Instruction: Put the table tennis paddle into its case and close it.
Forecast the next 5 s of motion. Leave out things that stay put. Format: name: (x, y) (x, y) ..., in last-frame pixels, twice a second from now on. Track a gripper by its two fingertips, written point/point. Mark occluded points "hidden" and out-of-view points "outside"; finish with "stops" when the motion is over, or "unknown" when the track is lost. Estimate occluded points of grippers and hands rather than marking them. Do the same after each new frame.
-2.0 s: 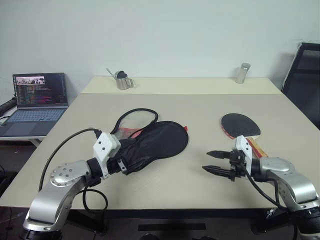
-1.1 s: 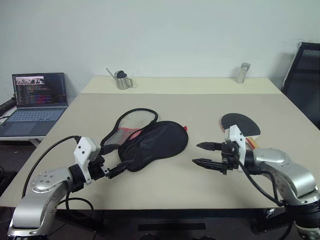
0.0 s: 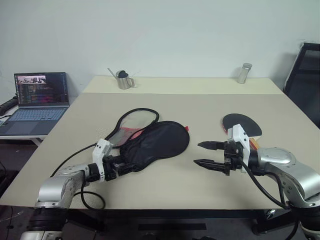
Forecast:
black and red paddle case: (146, 139) (156, 136) (172, 127) (166, 130) (166, 130) (166, 130) (165, 128) (168, 130) (177, 130) (171, 124) (175, 127)
table tennis paddle: (243, 131) (243, 131) (243, 131) (243, 131) (243, 131) (243, 131) (241, 131) (241, 131) (239, 130) (238, 130) (234, 130)
white plush zipper charm: hidden hidden hidden hidden hidden hidden hidden (156, 127) (162, 130) (161, 128) (163, 129)
left gripper: (131, 159)/(138, 166) (148, 158)/(150, 161) (173, 143)/(176, 146) (165, 151)/(170, 157) (139, 156)/(149, 173) (122, 135)/(134, 149) (122, 130)/(134, 143) (125, 129)/(137, 143) (130, 131)/(141, 146) (131, 131)/(142, 146) (134, 131)/(146, 146)
right gripper: (198, 145)/(194, 161) (200, 142)/(196, 158) (208, 142)/(203, 157) (206, 140)/(199, 153) (197, 136)/(189, 145) (187, 149)/(177, 154) (169, 145)/(162, 148) (182, 149)/(178, 152) (203, 147)/(201, 151) (202, 138)/(200, 142) (202, 137)/(199, 142)

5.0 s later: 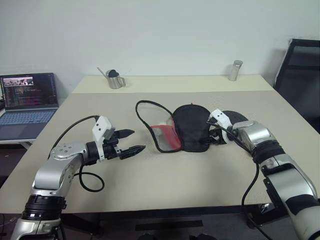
table tennis paddle: (234, 130) (235, 129) (235, 129) (235, 129) (235, 129) (236, 122) (201, 109) (193, 119) (192, 121) stops
left gripper: (134, 131)/(146, 146) (137, 132)/(147, 147) (129, 127)/(138, 143) (126, 121)/(134, 136) (126, 121)/(135, 136) (126, 121)/(135, 137) (128, 122)/(137, 138) (129, 124)/(138, 139) (129, 124)/(138, 140) (129, 124)/(138, 140) (126, 130)/(135, 146)
right gripper: (202, 137)/(199, 142) (223, 119)/(214, 131) (243, 125)/(233, 138) (243, 128)/(234, 140) (241, 131)/(233, 138) (243, 128)/(238, 134) (208, 118)/(204, 124) (198, 127)/(193, 132) (196, 127)/(191, 132) (197, 117)/(188, 126) (198, 114)/(186, 127)

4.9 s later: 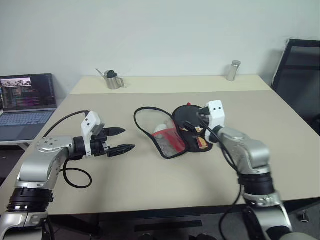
black and red paddle case: (174, 130) (175, 130) (178, 130) (186, 125) (194, 120) (195, 125) (195, 126) (194, 126) (193, 126) (191, 126) (190, 126)
left gripper: (126, 130)/(135, 145) (129, 131)/(138, 145) (146, 128)/(155, 140) (166, 118)/(175, 132) (186, 108)/(194, 125) (186, 108)/(195, 124) (169, 105)/(179, 121) (148, 102)/(159, 117) (135, 100)/(147, 114) stops
right gripper: (195, 112)/(183, 124) (205, 119)/(195, 136) (207, 119)/(197, 137) (217, 119)/(205, 135) (226, 119)/(214, 133) (229, 120)/(215, 131) (222, 122)/(210, 131) (213, 126)/(203, 131) (206, 127)/(198, 131) (203, 128)/(198, 131) (201, 129)/(197, 131)

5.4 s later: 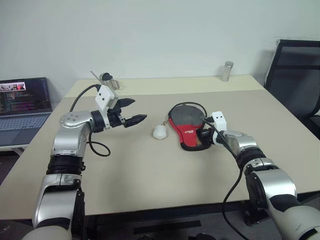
black and red paddle case: (189, 126) (182, 136) (175, 149) (167, 162) (168, 165) (167, 167) stops
table tennis paddle: (189, 124) (182, 133) (175, 145) (167, 157) (167, 160) (167, 161) stops
white plush zipper charm: (160, 132) (151, 135) (142, 137) (132, 140) stops
left gripper: (135, 101)/(147, 116) (134, 116)/(143, 133) (132, 133)/(139, 151) (131, 149)/(134, 170) (132, 147)/(135, 168) (133, 143)/(136, 165) (131, 136)/(138, 155) (131, 134)/(139, 150) (131, 133)/(140, 145) (134, 135)/(143, 144) (134, 138)/(139, 144)
right gripper: (200, 130)/(196, 131) (195, 139)/(190, 142) (189, 151)/(184, 154) (182, 164)/(178, 166) (185, 162)/(177, 166) (188, 158)/(175, 163) (188, 145)/(173, 155) (179, 148)/(164, 159) (170, 150)/(156, 163) (166, 151)/(153, 164) (162, 150)/(150, 161)

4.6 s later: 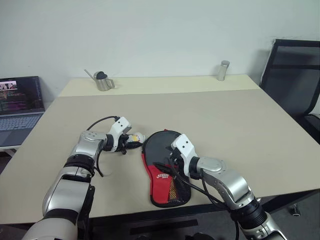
white plush zipper charm: (134, 139) (132, 140) (135, 135) (142, 126) (150, 120) (159, 118) (184, 124) (195, 131) (202, 139) (201, 142) (199, 144)
left gripper: (135, 136)/(143, 144) (133, 139)/(138, 144) (137, 134)/(141, 138) (143, 125)/(148, 130) (151, 118)/(155, 123) (160, 116)/(163, 120) (184, 121)/(187, 125) (194, 128)/(198, 133) (184, 119)/(195, 135) (158, 104)/(170, 119) (167, 122)/(174, 137)
right gripper: (166, 151)/(153, 164) (161, 150)/(150, 161) (163, 151)/(152, 162) (167, 151)/(156, 162) (168, 151)/(158, 161) (169, 152)/(158, 163) (169, 152)/(158, 163) (169, 152)/(158, 163) (168, 152)/(157, 161) (173, 147)/(160, 158) (196, 132)/(182, 143)

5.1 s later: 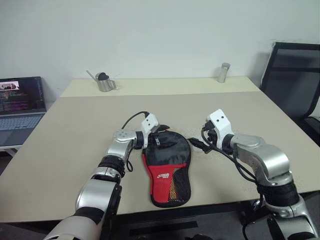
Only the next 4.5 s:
white plush zipper charm: (199, 144) (199, 144) (199, 144) (201, 142) (212, 161) (213, 196) (211, 230) (206, 221) (195, 219) (195, 225)
left gripper: (170, 127)/(177, 143) (171, 131)/(179, 148) (176, 136)/(184, 150) (179, 139)/(186, 153) (178, 145)/(185, 160) (179, 147)/(185, 163) (179, 148)/(186, 164) (181, 148)/(187, 164) (179, 151)/(186, 169) (147, 141)/(158, 157)
right gripper: (202, 129)/(187, 139) (201, 132)/(190, 142) (198, 137)/(191, 145) (201, 139)/(196, 144) (212, 157)/(207, 163) (215, 193)/(210, 200) (214, 229)/(209, 236) (207, 210)/(205, 232) (210, 148)/(202, 163) (221, 125)/(211, 134)

